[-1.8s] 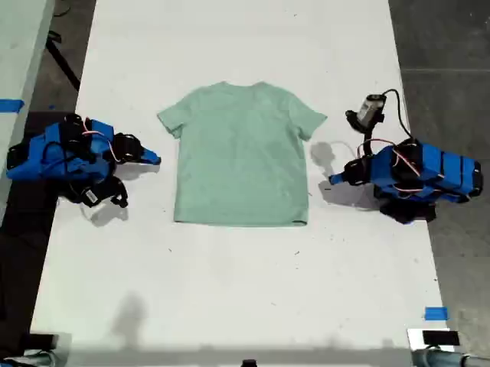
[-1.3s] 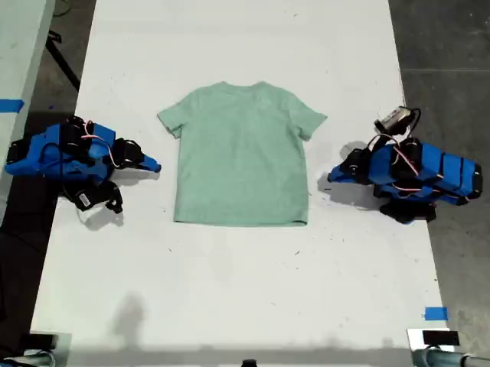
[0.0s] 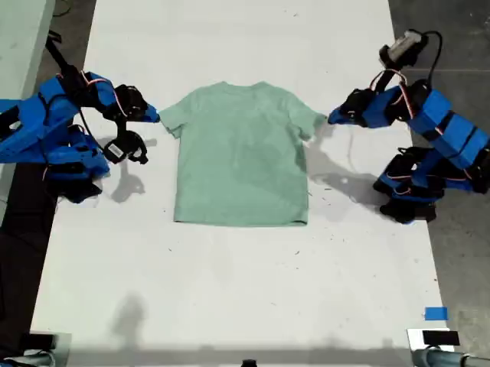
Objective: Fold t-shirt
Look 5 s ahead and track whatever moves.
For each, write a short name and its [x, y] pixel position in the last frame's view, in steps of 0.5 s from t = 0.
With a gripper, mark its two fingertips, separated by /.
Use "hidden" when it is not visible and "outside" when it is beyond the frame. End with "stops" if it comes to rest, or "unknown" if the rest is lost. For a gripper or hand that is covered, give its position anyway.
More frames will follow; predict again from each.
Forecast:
robot's left gripper: [155, 120]/[155, 120] [155, 106]/[163, 103] [154, 105]/[168, 101] [156, 105]/[170, 102] [155, 106]/[169, 103] [154, 107]/[168, 104] [154, 108]/[168, 105] [159, 107]/[173, 104] [168, 113]/[183, 110] [173, 112]/[184, 110] [173, 100]/[174, 100]
robot's right gripper: [334, 119]/[333, 118] [340, 101]/[330, 96] [339, 115]/[320, 110] [330, 121]/[322, 119] [328, 113]/[327, 113] [276, 104]/[275, 103] [257, 121]/[250, 120] [296, 91]/[282, 87] [307, 111]/[294, 108] [322, 120]/[310, 116] [326, 122]/[316, 118]

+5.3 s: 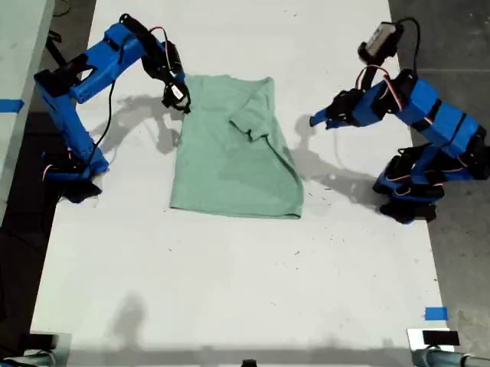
green t-shirt: [234, 148] [237, 151] [237, 151] [237, 151] [237, 151] [237, 151] [237, 151] [237, 151] [237, 151] [245, 150] [245, 149]
robot's left gripper: [180, 83]/[181, 83] [231, 98]/[232, 98] [244, 100]/[257, 100] [210, 100]/[225, 104] [177, 132]/[191, 136] [178, 142]/[190, 145] [179, 144]/[190, 148] stops
robot's right gripper: [328, 124]/[318, 120] [332, 130]/[323, 125] [335, 137]/[326, 133] [328, 145]/[317, 142] [325, 169]/[307, 171] [311, 180]/[293, 183] [299, 185]/[287, 187] [306, 180]/[292, 183] [303, 185]/[289, 189] [302, 184]/[301, 184] [301, 175]/[300, 176]

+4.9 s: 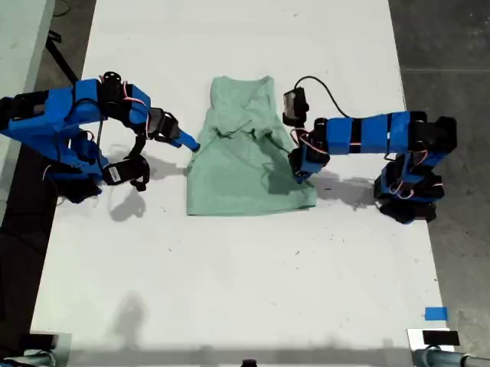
green t-shirt: [247, 149] [237, 148] [236, 148] [236, 148] [236, 148] [233, 148] [228, 146] [228, 145] [231, 149] stops
robot's left gripper: [181, 145]/[192, 148] [180, 146]/[191, 149] [178, 147]/[190, 151] [172, 175]/[185, 179] [178, 186]/[192, 189] [185, 185]/[186, 185] [167, 164]/[167, 164] [206, 179]/[206, 179] [222, 183]/[238, 192] [185, 152]/[197, 156] [170, 183]/[177, 186]
robot's right gripper: [305, 178]/[303, 179] [264, 183]/[263, 183] [263, 167]/[246, 168] [288, 141]/[273, 140] [288, 146]/[276, 146] [290, 150]/[278, 151] [293, 151]/[282, 151] [296, 150]/[284, 150] [300, 151]/[289, 151] [314, 162]/[307, 161] [303, 192]/[288, 192]

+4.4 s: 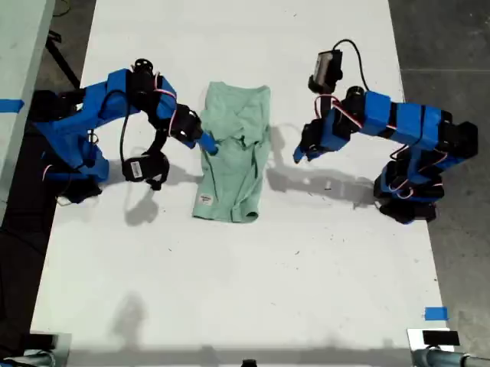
green t-shirt: [233, 152] [233, 152] [233, 152] [233, 152] [233, 152] [234, 152] [238, 152] [242, 152] [244, 143] [245, 132] [246, 123]
robot's left gripper: [196, 145]/[211, 151] [167, 180]/[168, 181] [186, 196]/[202, 203] [192, 205]/[208, 214] [193, 209]/[202, 214] [195, 211]/[195, 212] [192, 237]/[193, 237] [213, 191]/[214, 191] [219, 116]/[220, 116] [221, 102]/[222, 102] [218, 69]/[235, 68]
robot's right gripper: [309, 156]/[300, 156] [309, 189]/[300, 189] [278, 200]/[259, 202] [268, 206]/[250, 209] [260, 209]/[247, 211] [262, 212]/[261, 213] [265, 240]/[264, 240] [247, 190]/[246, 190] [258, 133]/[257, 133] [263, 117]/[262, 117] [284, 91]/[264, 85]

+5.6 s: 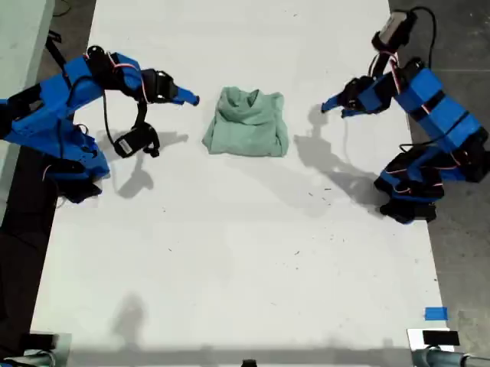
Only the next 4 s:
robot's left gripper: [185, 100]/[194, 100] [162, 157]/[162, 157] [162, 160]/[162, 160] [155, 154]/[155, 154] [154, 154]/[154, 154] [155, 153]/[155, 153] [154, 152]/[156, 151] [157, 168]/[159, 169] [152, 179]/[154, 180]
robot's right gripper: [343, 113]/[330, 107] [335, 160]/[335, 160] [264, 140]/[263, 140] [240, 140]/[239, 140] [241, 112]/[241, 112] [266, 93]/[266, 93] [287, 91]/[287, 91] [328, 143]/[327, 143] [339, 179]/[338, 179]

